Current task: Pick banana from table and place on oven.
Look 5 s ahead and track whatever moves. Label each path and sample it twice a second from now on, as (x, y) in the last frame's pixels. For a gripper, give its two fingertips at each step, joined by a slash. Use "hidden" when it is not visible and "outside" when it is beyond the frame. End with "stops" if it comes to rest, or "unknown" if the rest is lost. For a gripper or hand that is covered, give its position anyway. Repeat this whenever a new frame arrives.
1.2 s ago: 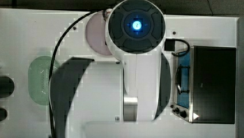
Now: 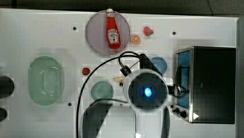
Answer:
yellow toy banana: (125, 80) hidden hidden (125, 80) hidden (127, 77) (127, 76) (133, 67) (173, 68) (200, 76) (207, 89)
gripper: (142, 92)/(128, 74) (134, 90)/(122, 76) (133, 88)/(123, 76) (133, 91)/(124, 79) (129, 85)/(125, 80) (129, 85)/(126, 81) (133, 77)/(128, 71) (141, 75)/(134, 66) (181, 68)/(176, 61) (232, 95)/(225, 88) (237, 102)/(224, 89)

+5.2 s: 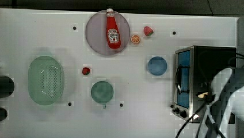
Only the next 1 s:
gripper: (234, 97)/(217, 82) (221, 84)/(204, 68) (172, 93)/(153, 71)

